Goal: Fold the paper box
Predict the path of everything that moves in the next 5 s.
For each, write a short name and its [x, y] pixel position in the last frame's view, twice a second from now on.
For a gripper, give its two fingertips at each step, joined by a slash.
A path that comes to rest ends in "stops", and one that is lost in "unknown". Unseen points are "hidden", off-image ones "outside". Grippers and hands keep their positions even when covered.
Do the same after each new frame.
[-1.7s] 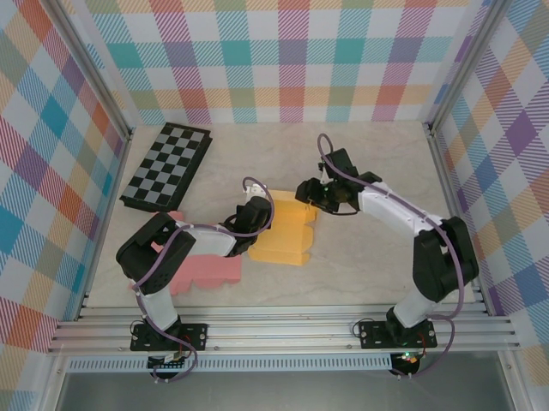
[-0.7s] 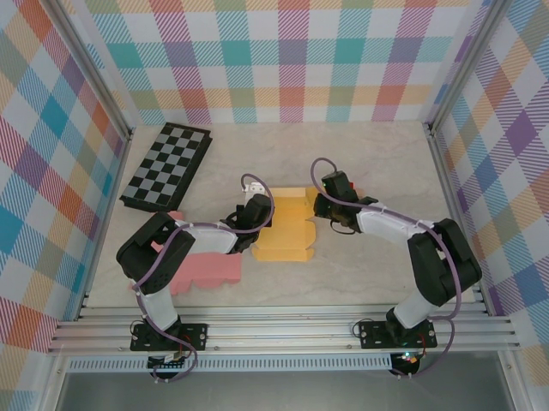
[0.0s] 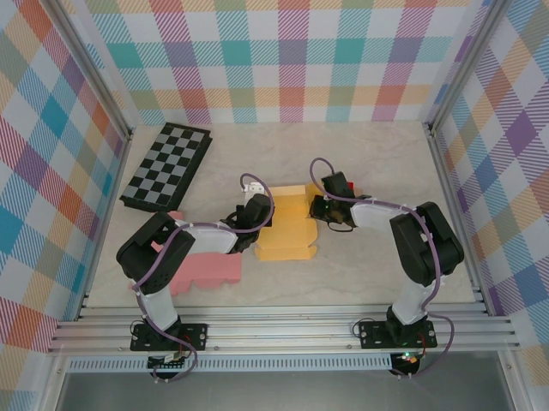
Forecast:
robot's right gripper: [313, 210]/[316, 210] [300, 209]/[303, 210] [305, 205]/[310, 206] [335, 191]/[345, 190] [327, 202]/[333, 192] [322, 214]/[326, 202] [318, 214]/[321, 201] [314, 215]/[316, 203] [311, 219]/[314, 207] [304, 215]/[308, 204] [301, 205]/[307, 195]

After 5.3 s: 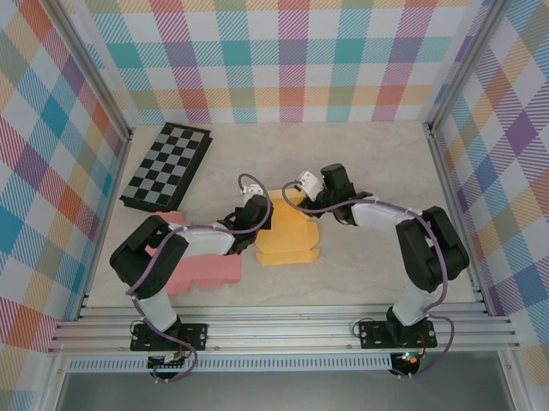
yellow paper box: [285, 224] [290, 218] [291, 219] [291, 220] [292, 219] [296, 217] [293, 217] [291, 219] [290, 221] stops
robot's right gripper: [300, 203]/[306, 194] [305, 189]/[312, 186] [307, 195]/[314, 193] [305, 202]/[314, 201] [308, 202]/[314, 200] [314, 197]/[319, 197] [307, 195]/[320, 194] [307, 191]/[324, 190] [306, 191]/[319, 192] [309, 193]/[317, 194] [310, 195]/[315, 196]

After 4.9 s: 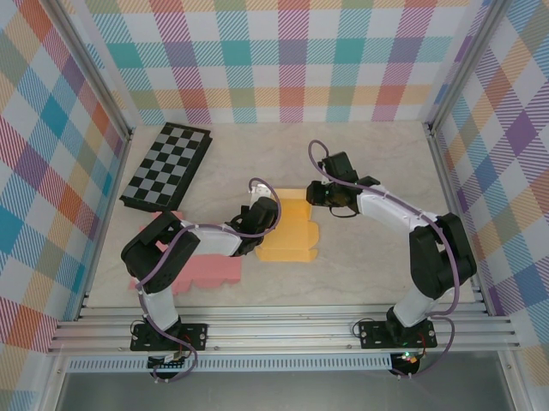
robot's left gripper: [263, 203]/[264, 203] [260, 205]/[269, 206] [263, 202]/[277, 204] [259, 197]/[273, 197] [256, 201]/[265, 197] [262, 200]/[265, 199] [256, 203]/[264, 200] [250, 244]/[262, 241] [251, 252]/[267, 249] [258, 255]/[275, 249] [276, 257]/[289, 251]
robot's right gripper: [310, 195]/[315, 196] [309, 195]/[314, 196] [312, 197]/[316, 198] [310, 198]/[315, 199] [311, 199]/[316, 199] [311, 199]/[316, 199] [311, 199]/[316, 199] [313, 198]/[318, 199] [311, 188]/[316, 189] [309, 183]/[315, 184] [309, 183]/[315, 185]

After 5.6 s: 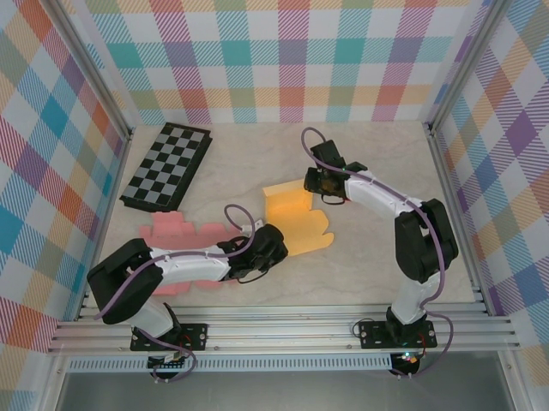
yellow paper box: [293, 216] [279, 187] [276, 225] [282, 226] [288, 227] [290, 228] stops
robot's left gripper: [283, 250]/[283, 250] [262, 217]/[262, 217] [236, 219]/[236, 219] [243, 212]/[243, 212] [284, 209]/[281, 229] [246, 191]/[260, 209] [249, 198]/[262, 205] [270, 192]/[280, 203] [281, 193]/[285, 199] [285, 199]/[286, 200] [284, 197]/[285, 198]
robot's right gripper: [309, 183]/[318, 185] [321, 151]/[341, 153] [338, 152]/[361, 149] [344, 163]/[368, 159] [351, 171]/[377, 168] [357, 174]/[382, 173] [344, 218]/[363, 219] [337, 231]/[355, 232] [327, 238]/[343, 238] [314, 242]/[329, 238] [308, 237]/[319, 229]

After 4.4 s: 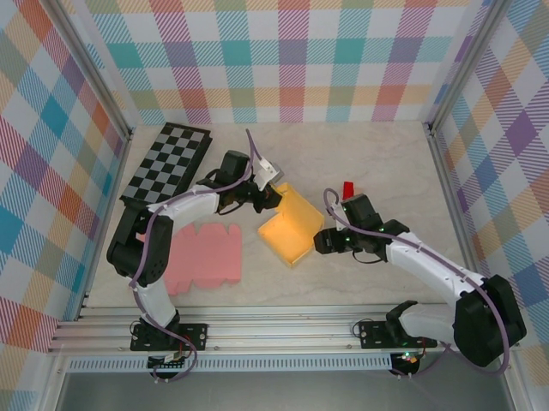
yellow paper box: [291, 226] [293, 229] [287, 231] [284, 237] [282, 239] [281, 239] [281, 239] [280, 240] [279, 242] [276, 242] [278, 238]
robot's left gripper: [284, 197]/[285, 199] [284, 200]/[285, 201] [280, 203]/[281, 203] [265, 221]/[271, 224] [243, 221]/[255, 224] [222, 214]/[244, 208] [245, 212]/[267, 202] [241, 233]/[263, 224] [238, 240]/[259, 232] [235, 245]/[256, 237] [238, 214]/[260, 207]
robot's right gripper: [316, 243]/[332, 239] [309, 237]/[321, 230] [300, 244]/[310, 235] [292, 257]/[300, 245] [292, 258]/[301, 247] [293, 258]/[302, 246] [293, 258]/[302, 246] [292, 258]/[302, 246] [286, 246]/[303, 236] [286, 246]/[304, 240] [294, 238]/[310, 229]

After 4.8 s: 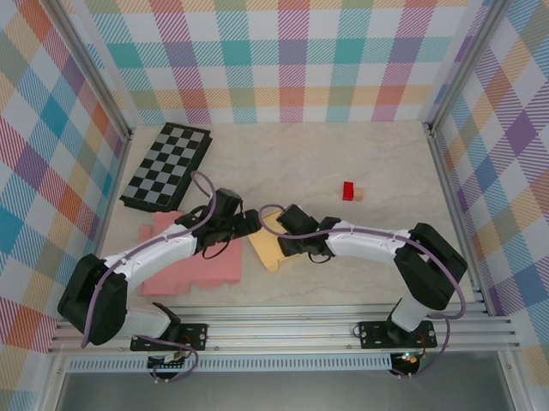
yellow paper box: [275, 241] [283, 233] stops
robot's left gripper: [233, 229]/[255, 221] [254, 210]/[274, 207] [261, 220]/[279, 217] [258, 226]/[276, 218] [258, 227]/[276, 219] [254, 228]/[273, 220] [255, 221]/[282, 212] [258, 228]/[285, 217] [260, 241]/[286, 229] [257, 246]/[283, 231] [259, 250]/[284, 233]
robot's right gripper: [287, 243]/[304, 235] [299, 229]/[314, 220] [305, 209]/[322, 203] [310, 229]/[327, 233] [302, 231]/[317, 236] [301, 230]/[315, 234] stops

